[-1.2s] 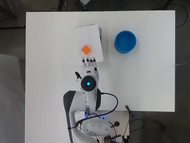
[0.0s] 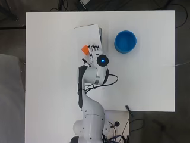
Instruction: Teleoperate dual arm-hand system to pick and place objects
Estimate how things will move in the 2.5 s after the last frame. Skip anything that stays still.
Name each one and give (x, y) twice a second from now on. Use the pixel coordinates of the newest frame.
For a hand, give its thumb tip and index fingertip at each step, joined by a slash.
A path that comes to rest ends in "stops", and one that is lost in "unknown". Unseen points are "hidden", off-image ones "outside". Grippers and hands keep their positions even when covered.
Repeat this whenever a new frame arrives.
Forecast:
orange cube: (86, 50) (91, 51) (99, 49) hidden hidden hidden
five-fingered robot hand: (83, 59)/(88, 45) (87, 56)/(90, 46) (94, 50)/(97, 42) (111, 39)/(116, 32) (120, 36)/(127, 28) (109, 37)/(122, 26)

